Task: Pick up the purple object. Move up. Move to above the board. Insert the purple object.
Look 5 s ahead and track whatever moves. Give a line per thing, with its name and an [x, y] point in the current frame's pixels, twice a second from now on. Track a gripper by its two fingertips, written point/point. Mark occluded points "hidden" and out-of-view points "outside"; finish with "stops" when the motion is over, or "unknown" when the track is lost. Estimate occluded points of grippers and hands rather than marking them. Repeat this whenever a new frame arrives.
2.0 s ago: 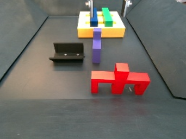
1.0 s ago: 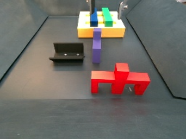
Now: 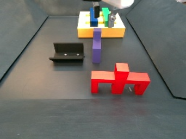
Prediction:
purple three-legged block: [97, 45] [97, 45] [97, 45] [97, 45] [97, 45] [97, 45] [96, 45] [98, 44] [97, 41] [99, 23] [100, 5]
gripper: [96, 17]/[109, 26] [97, 20]/[103, 30] [94, 25]/[95, 35] [95, 27]/[94, 38] [96, 28]/[96, 39] [96, 31]/[96, 36] [95, 31]/[95, 36] [96, 30]/[96, 35] [97, 29]/[97, 33] [97, 13]/[97, 17] outside

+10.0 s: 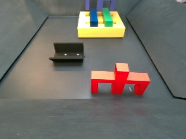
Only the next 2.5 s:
purple three-legged block: [100, 2] [101, 4] [100, 6] [99, 7] [100, 8] [100, 10]
gripper: outside outside outside outside [97, 0]/[103, 1] [96, 4]/[102, 4]

